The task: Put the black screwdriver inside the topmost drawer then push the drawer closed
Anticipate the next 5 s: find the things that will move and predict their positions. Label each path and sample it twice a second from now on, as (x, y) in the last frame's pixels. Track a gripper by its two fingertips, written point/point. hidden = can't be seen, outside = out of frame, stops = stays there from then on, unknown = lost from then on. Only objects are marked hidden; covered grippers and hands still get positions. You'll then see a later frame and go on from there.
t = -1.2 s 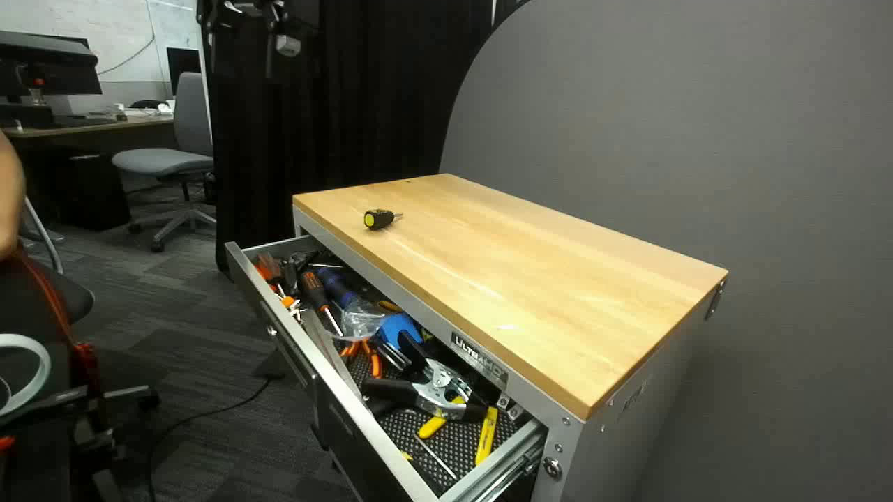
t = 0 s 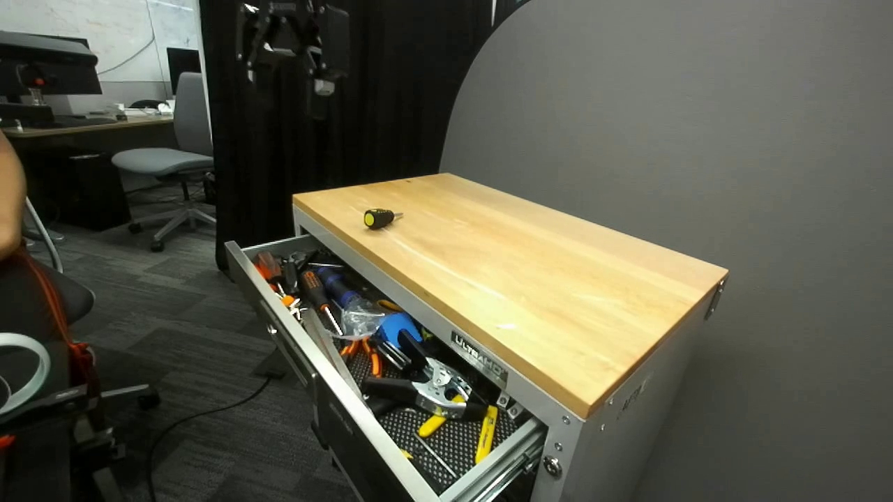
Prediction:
black and yellow stubby screwdriver: (381, 219) (381, 219) (381, 219) (381, 220) (372, 221) (334, 240) (297, 286) (281, 312) (279, 313) (279, 312) (305, 303)
black and silver tool drawer: (380, 367) (380, 367) (380, 367) (380, 367) (380, 367) (380, 367) (373, 370) (364, 373) (362, 374) (361, 374) (381, 368)
gripper: (319, 119)/(268, 110) (382, 205)/(339, 192) (409, 229)/(370, 214) (400, 236)/(369, 222) (389, 230)/(375, 225) (350, 242)/(337, 236) (304, 307)/(294, 299) (296, 323)/(279, 305) (247, 300)/(225, 273) (210, 338)/(200, 319) (246, 336)/(246, 336)

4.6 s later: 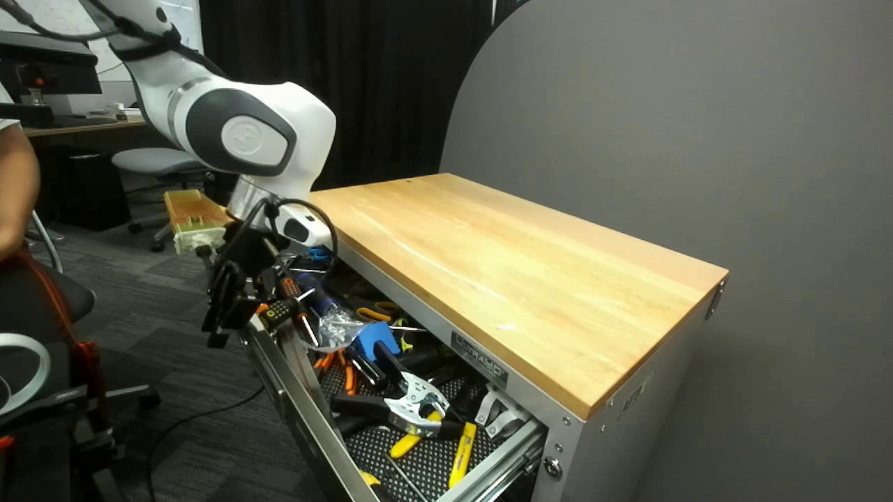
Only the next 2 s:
black and yellow stubby screwdriver: (279, 312) (312, 300) (352, 286) hidden hidden
black and silver tool drawer: (361, 374) (385, 366) (406, 361) (410, 360) (413, 358)
gripper: (216, 348)/(210, 332) (258, 329)/(258, 329) (311, 295)/(311, 295) (331, 278)/(331, 278) (336, 243)/(330, 240)

